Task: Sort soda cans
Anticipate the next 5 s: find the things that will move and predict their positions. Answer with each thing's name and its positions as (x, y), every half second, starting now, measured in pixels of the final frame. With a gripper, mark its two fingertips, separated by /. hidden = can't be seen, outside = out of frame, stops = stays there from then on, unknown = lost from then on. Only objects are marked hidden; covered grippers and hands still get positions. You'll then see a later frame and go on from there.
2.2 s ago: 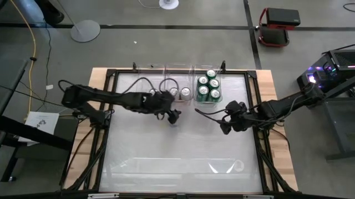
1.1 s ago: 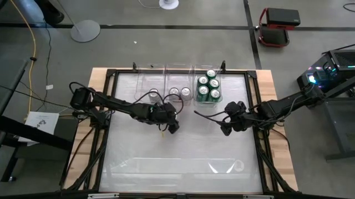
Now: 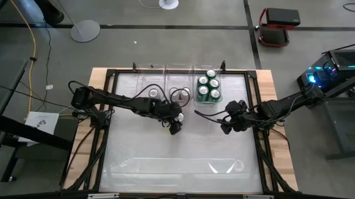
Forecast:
silver soda can: (179, 118) (159, 103) (144, 91) (144, 93) (144, 94) (144, 93) (144, 93) (144, 93) (145, 94) (145, 95) (146, 97)
robot's left gripper: (178, 115)/(182, 124) (160, 96)/(162, 107) (142, 84)/(145, 93) (144, 88)/(145, 97) (143, 90)/(144, 98) (144, 88)/(145, 98) (143, 87)/(144, 98) (145, 82)/(146, 94) (145, 87)/(146, 96) (146, 91)/(145, 99) (148, 93)/(146, 102)
robot's right gripper: (217, 119)/(225, 110) (217, 119)/(225, 110) (217, 118)/(225, 109) (216, 112)/(226, 107) (215, 107)/(225, 104) (215, 106)/(225, 103) (214, 106)/(224, 103) (213, 107)/(223, 104) stops

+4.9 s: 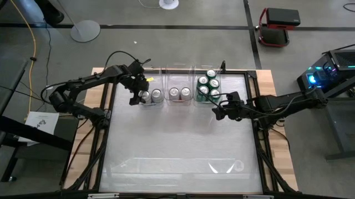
robot's left gripper: (148, 92)/(146, 102) (147, 89)/(146, 99) (130, 77)/(135, 82) (125, 77)/(127, 78) (132, 80)/(132, 80) (139, 74)/(139, 74) (147, 66)/(147, 66) (131, 66)/(131, 66) (119, 62)/(119, 62) (120, 64)/(120, 64) (121, 67)/(121, 67)
robot's right gripper: (212, 109)/(222, 106) (212, 109)/(222, 106) (212, 110)/(222, 106) (214, 109)/(223, 106) (214, 108)/(224, 105) (214, 108)/(224, 106) (208, 109)/(216, 104) (239, 87)/(241, 83) (256, 94)/(256, 94) (236, 113)/(236, 113) (230, 118)/(230, 118)

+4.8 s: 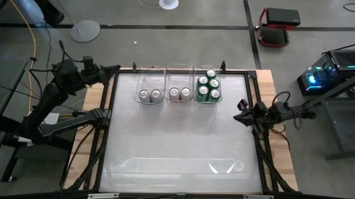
robot's left gripper: (121, 66)/(121, 66) (123, 74)/(123, 74) (121, 75)/(121, 75) (120, 72)/(120, 72) (120, 69)/(120, 69) (134, 84)/(134, 84) (124, 103)/(124, 103) (135, 111)/(135, 111) (140, 114)/(140, 114) (140, 114)/(140, 114) (140, 117)/(140, 117)
robot's right gripper: (234, 117)/(234, 117) (229, 116)/(229, 116) (226, 112)/(226, 112) (226, 112)/(226, 112) (226, 112)/(226, 112) (226, 112)/(226, 112) (225, 113)/(225, 113) (224, 113)/(224, 113) stops

